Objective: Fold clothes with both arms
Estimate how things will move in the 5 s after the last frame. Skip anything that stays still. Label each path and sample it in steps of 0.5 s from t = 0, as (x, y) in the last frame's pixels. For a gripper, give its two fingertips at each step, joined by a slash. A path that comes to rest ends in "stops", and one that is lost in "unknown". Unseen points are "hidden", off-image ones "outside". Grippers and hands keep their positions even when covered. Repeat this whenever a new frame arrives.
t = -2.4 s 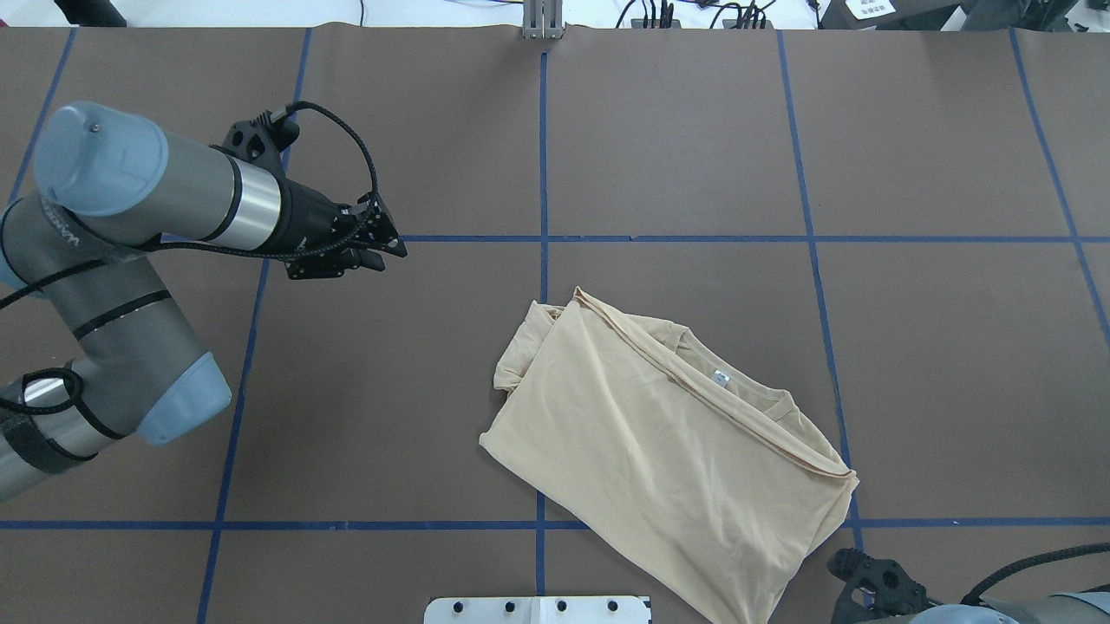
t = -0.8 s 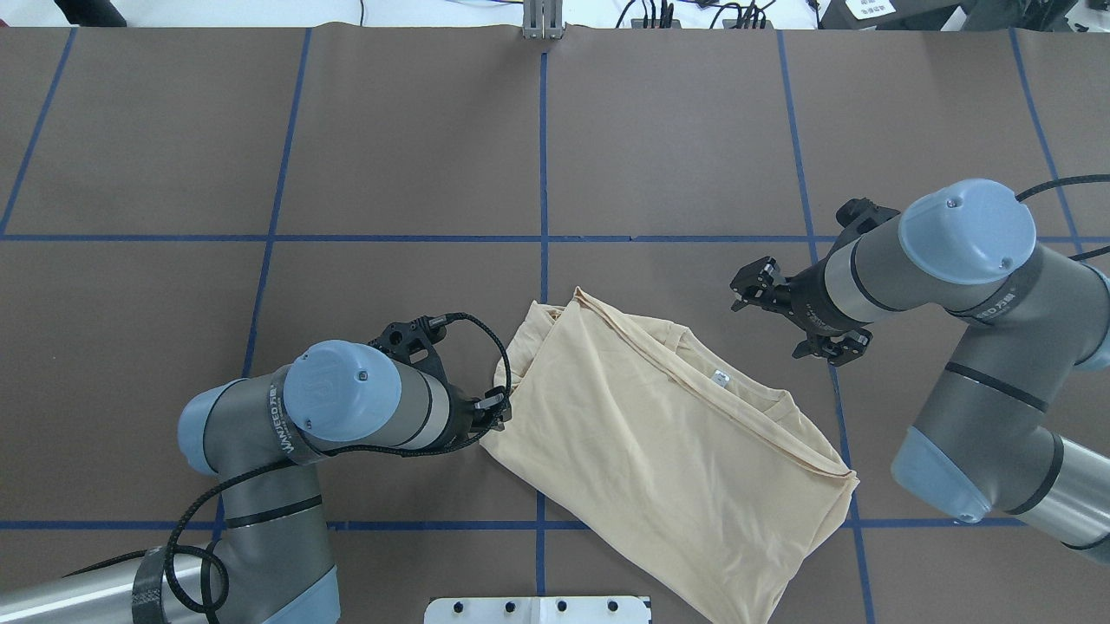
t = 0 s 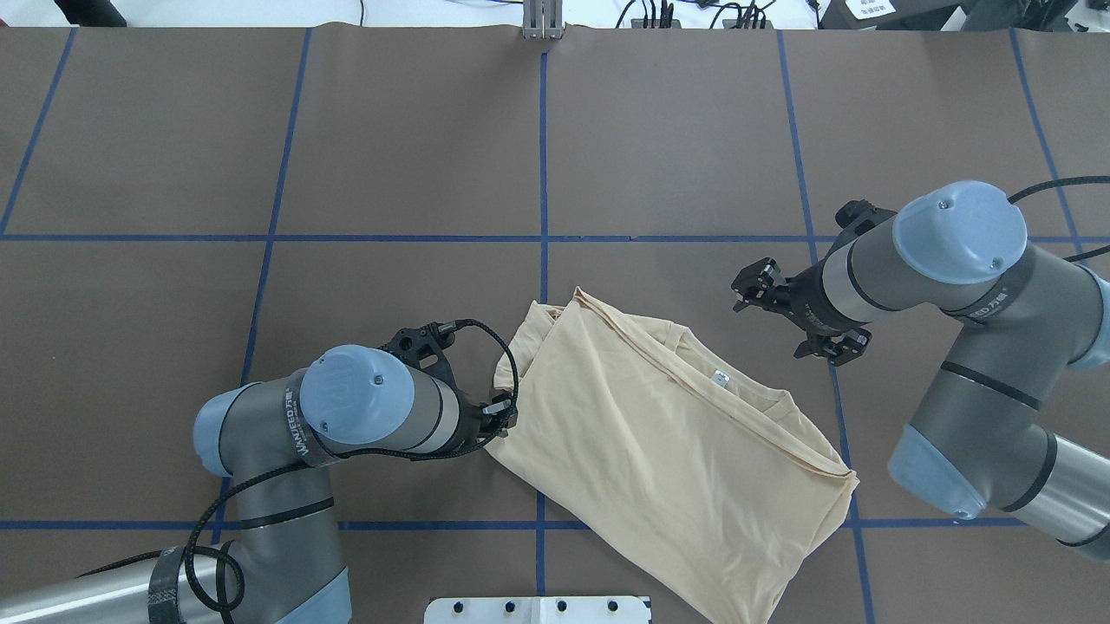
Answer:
beige T-shirt: (668, 445) (668, 444) (641, 419) (550, 346) (489, 296) stops
robot's left gripper: (474, 440)/(503, 428) (480, 439)/(497, 431) (468, 367)/(469, 366) (424, 214)/(425, 214) (384, 138)/(393, 135) (312, 101)/(336, 92) (301, 95)/(325, 86) stops
robot's right gripper: (739, 309)/(794, 351) (740, 308)/(796, 350) (744, 303)/(799, 345) (741, 297)/(796, 340) (674, 303)/(727, 347) (582, 352)/(625, 407) (554, 376)/(590, 434) (551, 397)/(585, 452) (550, 403)/(579, 450) (551, 410)/(570, 442) (561, 424)/(564, 429)

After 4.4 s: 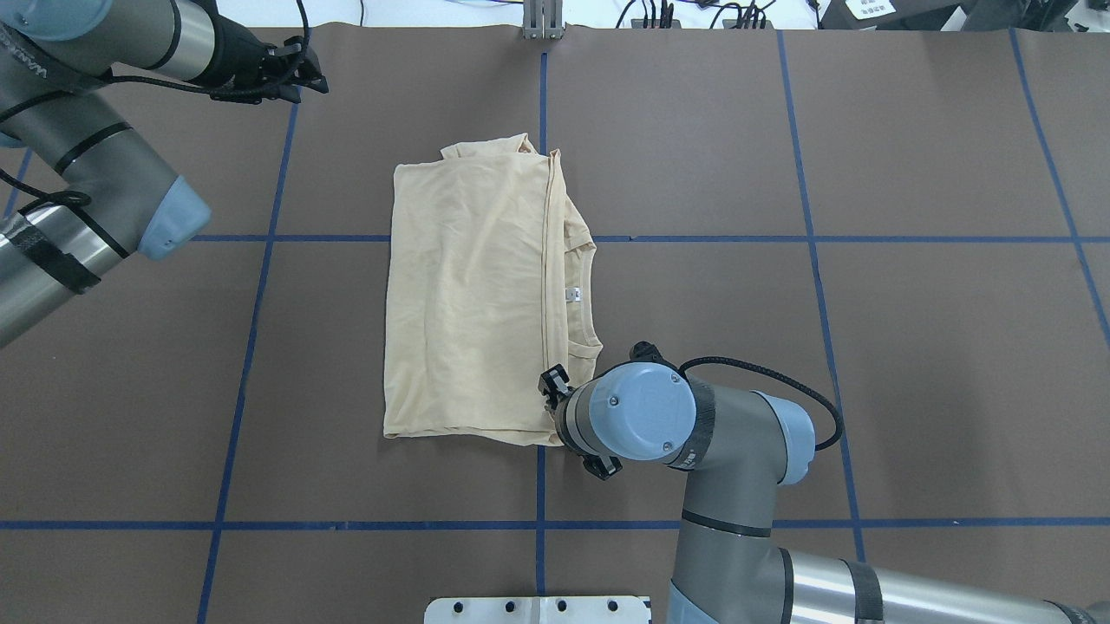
robot's left gripper: (300, 96)/(325, 86) (300, 97)/(326, 88) (301, 97)/(327, 87) (301, 112)/(328, 100) (352, 287)/(377, 268) (377, 395)/(406, 373) (383, 437)/(412, 415) (393, 466)/(418, 449) (405, 459)/(410, 455) (408, 453)/(408, 453) (389, 461)/(389, 461)
robot's right gripper: (551, 407)/(574, 445) (559, 422)/(565, 432) (564, 423)/(566, 427) (570, 425)/(572, 428) (572, 430)/(574, 434) (573, 432)/(575, 435) (575, 432)/(577, 436) (576, 433)/(579, 437) (576, 433)/(578, 437) (577, 433)/(579, 437) (589, 442)/(591, 446)

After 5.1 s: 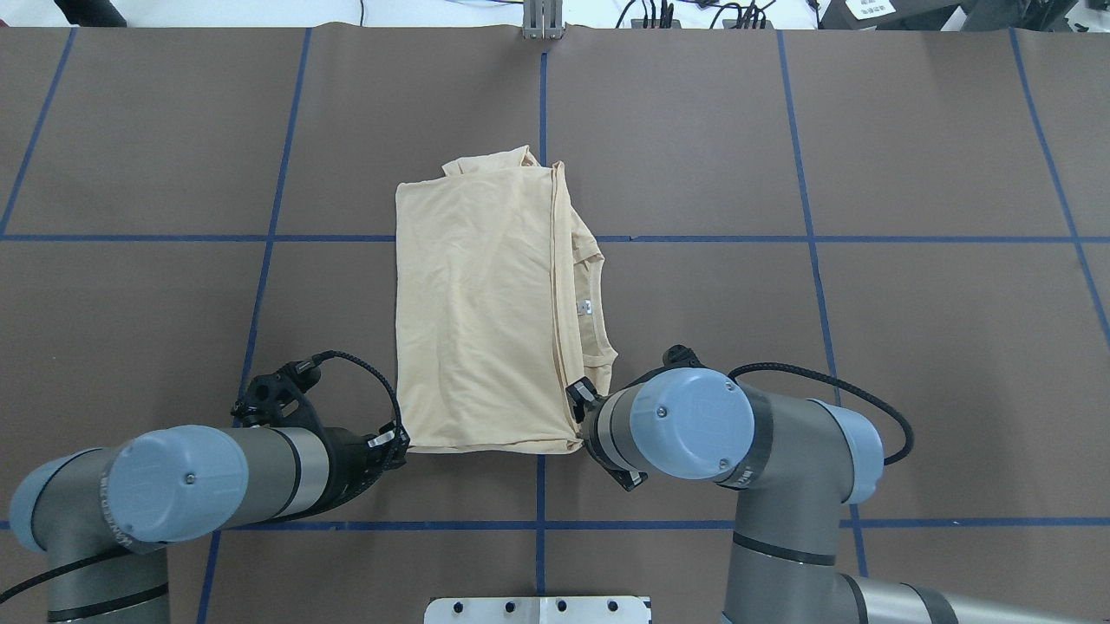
beige T-shirt: (496, 309) (504, 347) (506, 322) (506, 301) (504, 290) (506, 286) stops
robot's left gripper: (387, 464)/(388, 464) (388, 486)/(389, 486) (401, 389)/(402, 389) (399, 279)/(399, 279) (391, 231)/(391, 230) (397, 224)/(398, 224) (397, 215)/(400, 214) (359, 186)/(382, 176) (277, 154)/(304, 151) (98, 122)/(149, 131) outside
robot's right gripper: (590, 447)/(593, 450) (599, 473)/(602, 477) (605, 384)/(607, 388) (586, 284)/(589, 288) (580, 219)/(582, 223) (574, 206)/(576, 208) (577, 202)/(580, 205) (585, 133)/(618, 165) (695, 93)/(748, 126) (892, 80)/(956, 99) (1107, 125)/outside

